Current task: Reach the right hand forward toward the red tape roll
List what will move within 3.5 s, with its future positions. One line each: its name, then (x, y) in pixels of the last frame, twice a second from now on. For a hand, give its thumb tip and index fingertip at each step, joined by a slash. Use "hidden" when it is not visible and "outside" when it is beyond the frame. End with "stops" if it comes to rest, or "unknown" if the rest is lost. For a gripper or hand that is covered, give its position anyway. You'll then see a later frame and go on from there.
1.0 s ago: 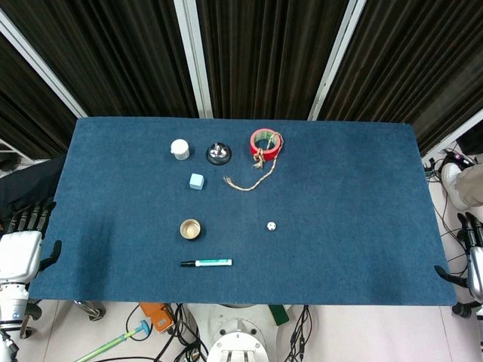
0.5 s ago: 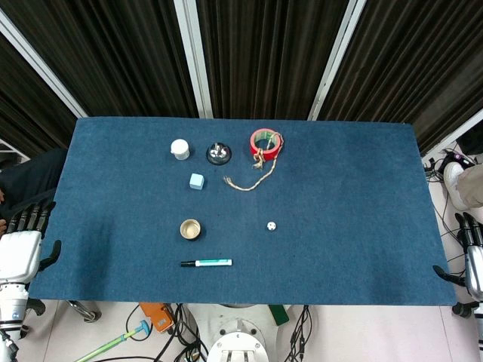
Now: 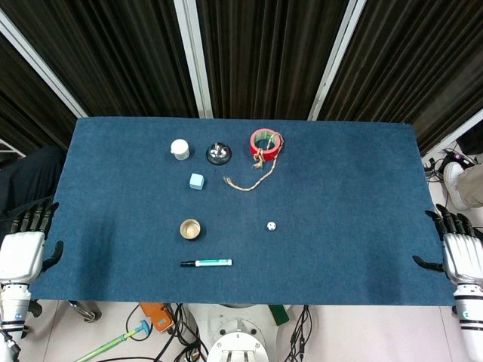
small black-and-white ball: (272, 226) (272, 226) (272, 226) (272, 226) (272, 226) (271, 225) (270, 224) (267, 210)
right robot hand: (414, 257)/(426, 212) (338, 235)/(334, 204) (294, 239)/(287, 211) (283, 234)/(278, 211) (275, 232)/(271, 216) (272, 230)/(270, 219) (271, 229)/(268, 218) (268, 215)/(266, 205)

